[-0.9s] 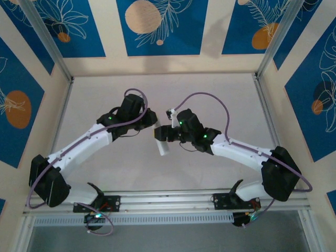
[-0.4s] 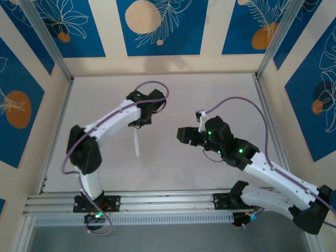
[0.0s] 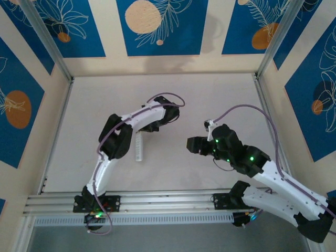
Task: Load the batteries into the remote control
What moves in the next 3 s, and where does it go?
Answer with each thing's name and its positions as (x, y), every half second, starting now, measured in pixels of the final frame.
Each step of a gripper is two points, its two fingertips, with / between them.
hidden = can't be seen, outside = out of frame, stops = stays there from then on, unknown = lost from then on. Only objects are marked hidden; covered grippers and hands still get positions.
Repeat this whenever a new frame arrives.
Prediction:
robot's left gripper: (138, 128)/(140, 128) (141, 133)/(148, 134) (145, 106)/(163, 105) (97, 120)/(118, 119) (87, 139)/(106, 136) (91, 124)/(108, 122) (99, 120)/(116, 120)
robot's right gripper: (188, 141)/(198, 140) (196, 146)/(207, 145) (210, 134)/(230, 137) (230, 136)/(248, 144) (218, 117)/(236, 120) (215, 117)/(232, 119) (215, 117)/(233, 119)

